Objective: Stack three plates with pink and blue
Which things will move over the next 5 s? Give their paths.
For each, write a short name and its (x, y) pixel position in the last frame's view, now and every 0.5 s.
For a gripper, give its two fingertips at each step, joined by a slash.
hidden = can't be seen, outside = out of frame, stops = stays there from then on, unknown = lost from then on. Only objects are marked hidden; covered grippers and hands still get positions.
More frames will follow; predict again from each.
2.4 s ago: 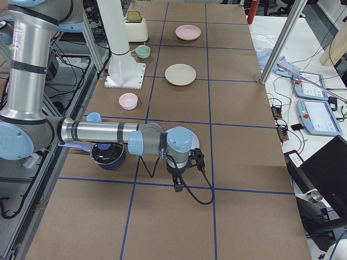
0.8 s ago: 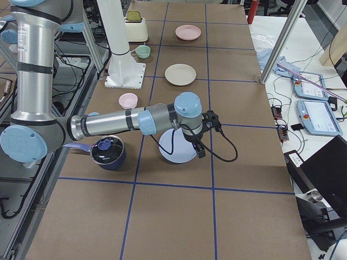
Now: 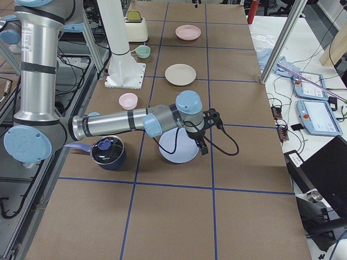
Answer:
pink plate: (188, 32) (188, 33) (188, 33) (188, 33) (187, 34) (189, 36) (195, 45) (187, 61) (184, 67) (182, 71) (181, 74)
robot's left gripper: (200, 7)/(197, 11) (194, 20)/(192, 23) (192, 27)/(190, 30) (191, 29)/(190, 31) (191, 30)/(191, 30) (193, 30)/(193, 30) (198, 41)/(198, 41) (190, 56)/(190, 56) (185, 62)/(185, 63) (192, 52)/(190, 55) (198, 39)/(194, 43)
robot's right gripper: (195, 136)/(203, 152) (195, 137)/(203, 153) (195, 137)/(203, 153) (194, 137)/(202, 153) (194, 137)/(202, 153) (194, 137)/(202, 153) (194, 137)/(202, 153) (194, 137)/(202, 153) (194, 137)/(202, 153) (193, 137)/(199, 153) (184, 141)/(186, 156)

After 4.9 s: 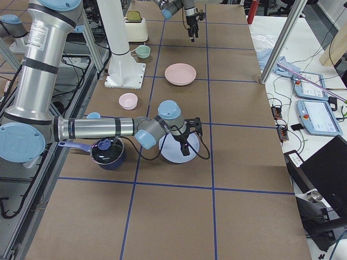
light blue plate: (178, 145) (178, 144) (178, 143) (179, 138) (187, 120) (186, 98) (185, 75) (184, 68) (181, 71) stops
robot's left gripper: (197, 40)/(193, 44) (198, 38)/(194, 42) (198, 38)/(194, 42) (198, 38)/(194, 42) (203, 28)/(199, 33) (212, 7)/(207, 13) outside/(208, 4) outside/(207, 3) outside/(205, 4) outside outside/(193, 1)
robot's right gripper: (187, 138)/(189, 154) (179, 151)/(181, 165) (178, 157)/(179, 165) (180, 157)/(180, 158) (191, 132)/(191, 133) (200, 101)/(200, 102) (188, 76)/(188, 77) (181, 78)/(181, 78) (183, 74)/(183, 81) (202, 80)/(204, 91) (209, 112)/(215, 125)

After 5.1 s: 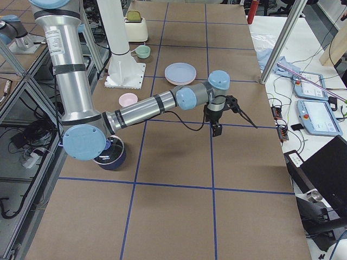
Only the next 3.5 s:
robot's right gripper: (207, 123)/(214, 137) (189, 162)/(196, 179) (179, 173)/(184, 192) (181, 172)/(186, 190) stops

